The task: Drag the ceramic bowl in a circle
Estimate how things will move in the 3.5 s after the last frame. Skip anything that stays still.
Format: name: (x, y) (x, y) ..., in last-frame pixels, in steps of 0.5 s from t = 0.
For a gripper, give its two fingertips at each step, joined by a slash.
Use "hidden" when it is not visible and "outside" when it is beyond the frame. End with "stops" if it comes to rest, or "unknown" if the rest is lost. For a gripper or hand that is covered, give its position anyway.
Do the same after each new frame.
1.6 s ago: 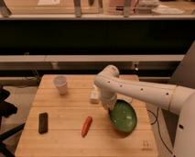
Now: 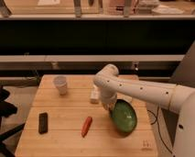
green ceramic bowl: (123, 116) (122, 118) (118, 123) (125, 131) (130, 130) (129, 128) (130, 126) (130, 124)
robot's right gripper: (110, 110)/(109, 110) (109, 111)/(108, 111) (103, 121)/(101, 121) (109, 130)/(108, 130) (117, 125)/(115, 125) (112, 124)/(111, 124) (115, 120)/(114, 120) (115, 120)/(114, 119)

